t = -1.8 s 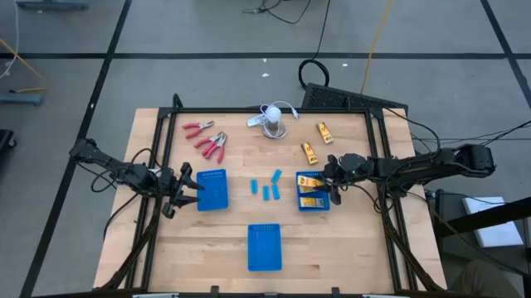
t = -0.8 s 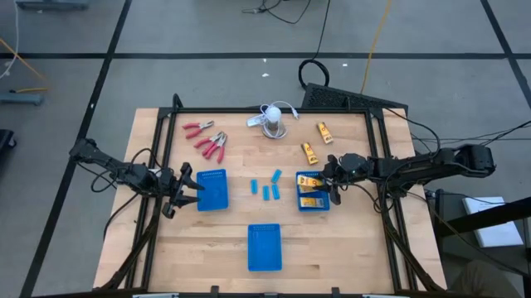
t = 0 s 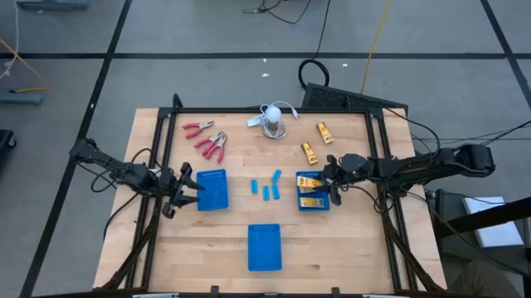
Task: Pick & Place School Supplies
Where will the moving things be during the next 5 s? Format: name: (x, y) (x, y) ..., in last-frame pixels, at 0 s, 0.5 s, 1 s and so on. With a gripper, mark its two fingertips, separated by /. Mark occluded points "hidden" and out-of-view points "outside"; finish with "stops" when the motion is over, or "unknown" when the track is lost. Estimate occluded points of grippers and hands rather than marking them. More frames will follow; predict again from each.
yellow glue stick pack: (309, 153) (309, 153) (309, 153) (309, 153) (309, 153) (309, 153) (309, 153) (309, 153) (307, 153) (305, 150) (303, 144)
robot's right gripper: (312, 188)/(312, 180) (311, 187)/(311, 179) (310, 188)/(310, 177) (306, 162)/(310, 150) (307, 147)/(314, 139) (305, 156)/(312, 148) (308, 158)/(315, 150) (311, 160)/(318, 152) (313, 160)/(318, 154) (309, 157)/(313, 152) (305, 150)/(308, 146)

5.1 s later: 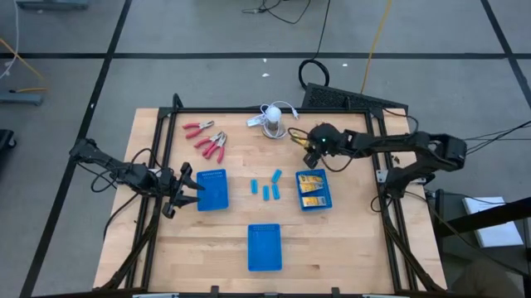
yellow glue stick pack: (302, 142) (304, 166) (305, 184) (309, 196) (309, 197) (314, 199) stops
robot's right gripper: (305, 149)/(308, 144) (309, 173)/(311, 167) (311, 190)/(312, 184) (315, 201)/(315, 194) (319, 202)/(319, 196) (320, 205)/(320, 199) (319, 206)/(320, 200) (316, 206)/(316, 197) (313, 203)/(312, 192) (312, 167)/(315, 157) (319, 176)/(321, 166)

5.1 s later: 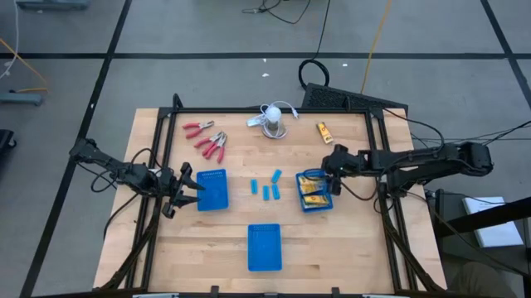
robot's right gripper: (321, 176)/(323, 166) (322, 179)/(325, 170) (317, 175)/(320, 166) (311, 169)/(314, 160) (311, 168)/(313, 158) (310, 167)/(312, 157) (308, 158)/(312, 150) (313, 143)/(319, 135) (321, 130)/(333, 122) (318, 138)/(329, 130) (320, 140)/(331, 133)

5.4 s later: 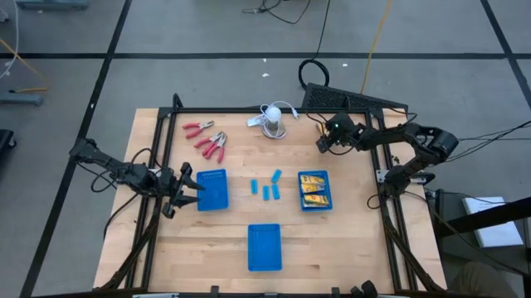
yellow glue stick pack: (324, 132) (319, 138) (314, 143) (316, 170) (319, 183) (319, 192) stops
robot's right gripper: (323, 140)/(331, 135) (318, 141)/(323, 137) (312, 148)/(315, 144) (316, 177)/(317, 171) (320, 191)/(319, 185) (320, 198)/(320, 192) (320, 196)/(320, 190) (320, 198)/(320, 189) (311, 197)/(311, 184) (287, 193)/(288, 180) (279, 171)/(280, 159)

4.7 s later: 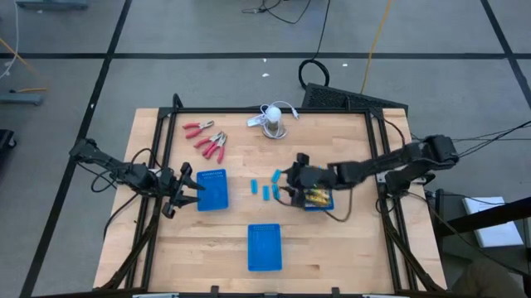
robot's left gripper: (204, 189)/(201, 199) (204, 189)/(201, 199) (204, 189)/(201, 199) (204, 189)/(201, 199) (204, 189)/(201, 199) (204, 189)/(201, 199) (204, 189)/(201, 199) (204, 189)/(201, 199) (204, 181)/(201, 191) (232, 168)/(236, 178) (253, 175)/(260, 186)
robot's right gripper: (281, 186)/(283, 173) (278, 168)/(278, 156) (278, 173)/(276, 162) (277, 176)/(275, 164) (277, 183)/(275, 171) (275, 181)/(274, 171) (290, 179)/(290, 171) (309, 183)/(308, 177) (314, 182)/(313, 177) stops

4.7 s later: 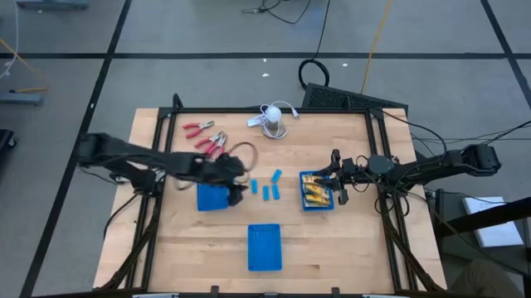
light blue eraser: (254, 186) hidden hidden hidden hidden hidden (268, 233) (263, 239) (263, 245) (264, 248) (264, 249)
robot's left gripper: (245, 174)/(249, 187) (249, 175)/(258, 184) (248, 184)/(257, 191) (251, 182)/(254, 186) (255, 168)/(256, 170) (268, 191)/(268, 193) (265, 222)/(265, 223) (260, 240)/(260, 242) (261, 238)/(260, 243) (265, 227)/(265, 233) (272, 179)/(276, 192)

